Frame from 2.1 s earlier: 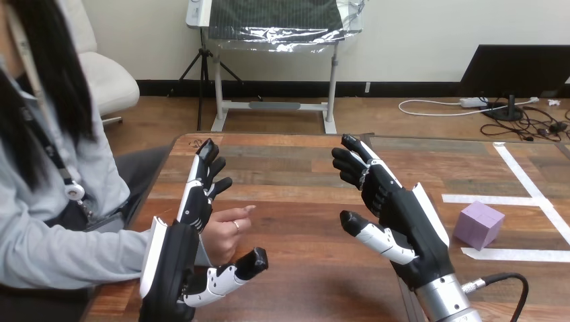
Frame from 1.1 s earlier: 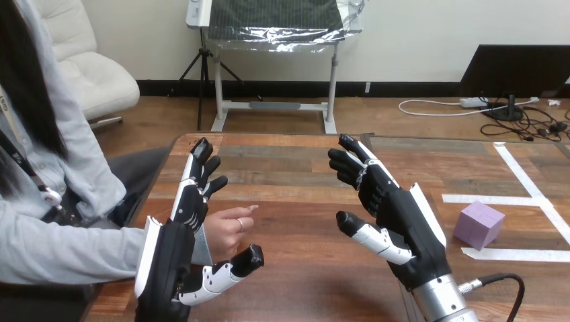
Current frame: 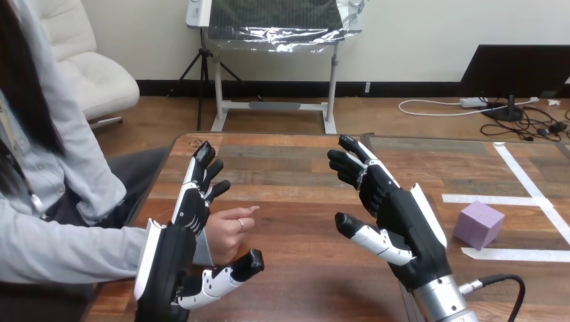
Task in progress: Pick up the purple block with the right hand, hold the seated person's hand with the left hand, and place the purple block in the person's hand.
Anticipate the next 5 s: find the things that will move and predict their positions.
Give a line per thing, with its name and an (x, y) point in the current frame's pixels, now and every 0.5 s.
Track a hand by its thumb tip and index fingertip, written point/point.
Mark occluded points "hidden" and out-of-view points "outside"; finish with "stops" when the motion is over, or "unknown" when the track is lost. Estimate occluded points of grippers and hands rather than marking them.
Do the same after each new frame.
left robot hand: (259, 257)/(208, 143) (256, 257)/(211, 145) (250, 255)/(210, 143) (246, 256)/(209, 143) (245, 260)/(210, 148) (245, 263)/(211, 152) (247, 264)/(213, 152) (248, 265)/(214, 152) (247, 267)/(214, 152) (246, 270)/(213, 152) (242, 273)/(209, 157)
right robot hand: (338, 219)/(341, 138) (346, 214)/(351, 138) (360, 199)/(369, 126) (376, 173)/(392, 104) (390, 148)/(419, 80) (403, 127)/(442, 62) (410, 124)/(450, 64) (418, 127)/(458, 74) (427, 141)/(465, 93) (436, 157)/(472, 115) (441, 181)/(478, 143)

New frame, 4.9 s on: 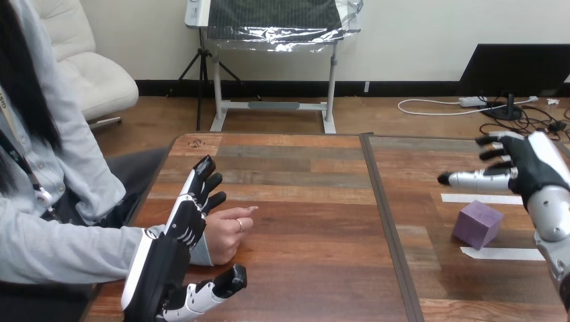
right robot hand: (440, 179)/(477, 141) (444, 190)/(481, 154) (448, 200)/(484, 165) (452, 209)/(488, 177) (446, 215)/(483, 187) (444, 221)/(481, 196) (446, 225)/(481, 197) (450, 229)/(482, 199) (455, 232)/(484, 202) (460, 235)/(486, 205) (461, 230)/(485, 200)

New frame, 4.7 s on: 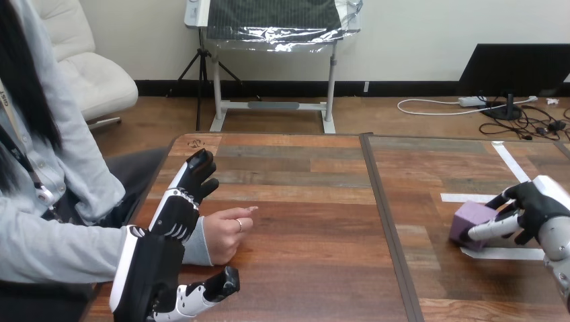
purple block: (473, 225) (472, 214) (471, 207) (470, 198) (459, 186) (441, 176) (426, 170) (412, 164) (397, 159) (387, 159) (379, 161)
left robot hand: (234, 275)/(208, 151) (235, 276)/(208, 152) (236, 276)/(210, 152) (241, 276)/(211, 152) (259, 277)/(213, 159) (253, 273)/(200, 165) (237, 270)/(191, 167) (221, 268)/(185, 167) (205, 266)/(178, 168) (200, 260)/(182, 170) (197, 268)/(190, 185)
right robot hand: (462, 236)/(486, 206) (461, 226)/(485, 196) (459, 218)/(482, 189) (458, 210)/(481, 179) (449, 199)/(473, 168) (430, 188)/(456, 158) (415, 182)/(441, 152) (401, 177)/(426, 145) (387, 173)/(412, 139) (379, 173)/(402, 139) (373, 176)/(394, 141)
person's hand with ring: (257, 208)/(249, 221) (257, 208)/(249, 221) (257, 209)/(249, 222) (257, 210)/(249, 223) (257, 210)/(249, 223) (258, 210)/(249, 223) (259, 210)/(250, 224) (260, 211)/(251, 224) (262, 212)/(253, 225) (264, 215)/(254, 227) (267, 219)/(256, 230)

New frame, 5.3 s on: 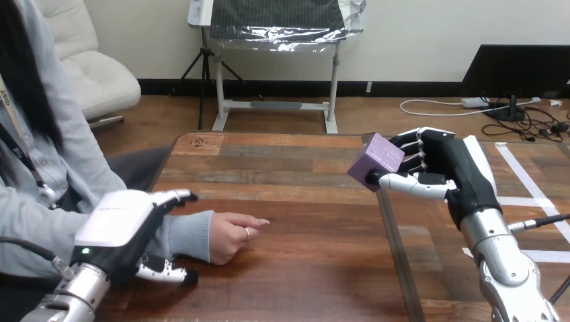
purple block: (375, 163) (374, 169) (370, 173) (367, 175) (362, 176) (356, 181) (349, 192) (338, 207) (322, 219) (304, 226) (291, 223)
left robot hand: (195, 278)/(196, 197) (191, 270)/(197, 207) (184, 265)/(192, 211) (181, 263)/(188, 215) (181, 263)/(185, 217) (183, 263)/(186, 219) (186, 266)/(188, 222) (192, 269)/(195, 223) (204, 269)/(207, 220) (216, 260)/(216, 211) (222, 254)/(222, 203)
right robot hand: (370, 178)/(390, 141) (369, 185)/(389, 148) (366, 188)/(385, 151) (362, 190)/(381, 153) (358, 191)/(377, 154) (351, 195)/(370, 158) (345, 207)/(363, 169) (334, 221)/(351, 185) (319, 231)/(335, 198) (301, 240)/(316, 204) (287, 238)/(301, 201)
person's hand with ring: (269, 222)/(256, 231) (269, 225)/(256, 233) (269, 227)/(255, 236) (269, 228)/(255, 238) (269, 227)/(255, 238) (270, 226)/(259, 238) (269, 219)/(276, 248) (272, 212)/(297, 271) (283, 206)/(315, 282) (290, 190)/(325, 268) (300, 186)/(332, 266)

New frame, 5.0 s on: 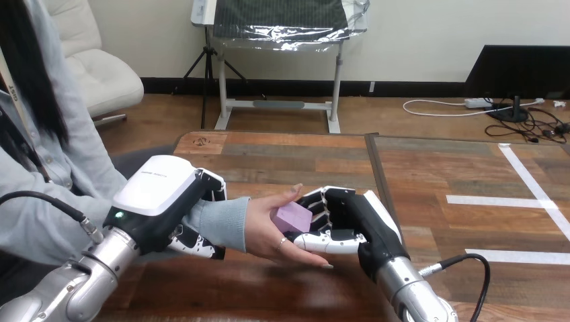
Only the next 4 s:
left robot hand: (223, 254)/(223, 203) (226, 254)/(226, 202) (229, 254)/(229, 201) (230, 254)/(231, 200) (231, 254)/(232, 200) (231, 253)/(234, 199) (234, 253)/(241, 192) (243, 253)/(250, 173) (249, 254)/(256, 158)
right robot hand: (286, 238)/(300, 201) (284, 238)/(301, 199) (284, 238)/(300, 199) (284, 238)/(299, 199) (284, 238)/(298, 200) (284, 238)/(297, 199) (284, 238)/(294, 194) (286, 234)/(302, 180) (287, 231)/(308, 169)
person's hand with ring: (301, 186)/(332, 266) (305, 194)/(330, 268) (308, 200)/(329, 271) (309, 204)/(329, 274) (309, 208)/(329, 277) (307, 209)/(327, 280) (307, 207)/(325, 282) (308, 202)/(323, 279) (308, 197)/(322, 278)

